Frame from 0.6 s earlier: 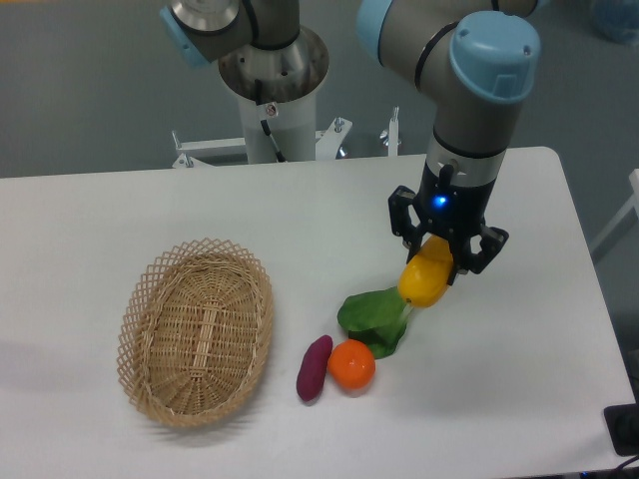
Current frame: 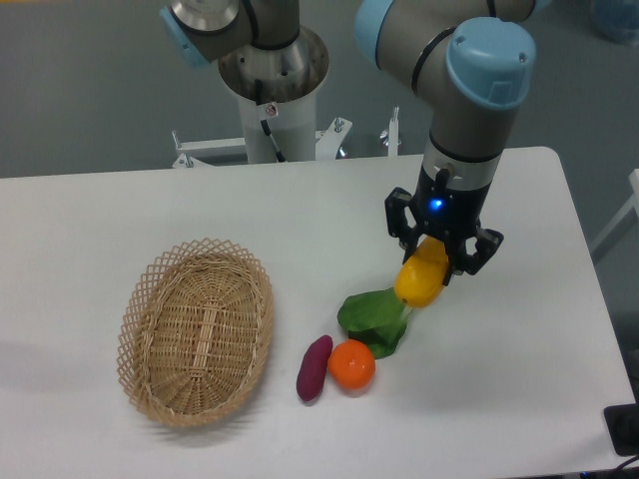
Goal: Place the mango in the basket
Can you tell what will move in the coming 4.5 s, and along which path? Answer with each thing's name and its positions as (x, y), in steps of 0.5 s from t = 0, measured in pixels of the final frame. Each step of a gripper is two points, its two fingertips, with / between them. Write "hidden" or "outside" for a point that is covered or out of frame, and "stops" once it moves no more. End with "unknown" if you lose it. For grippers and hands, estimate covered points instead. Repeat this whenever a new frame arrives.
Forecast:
yellow mango: (424, 267) (362, 296) (301, 325) (239, 353) (225, 346) (212, 339) (206, 333) (212, 333) stops
gripper: (439, 277)/(417, 266) (401, 291)/(378, 281) (319, 344)/(298, 337) (249, 360)/(229, 352) (220, 346)/(202, 337) (215, 343)/(195, 334) (228, 344)/(181, 321) (231, 347)/(182, 323) (303, 319)/(250, 294) (382, 285)/(328, 256)

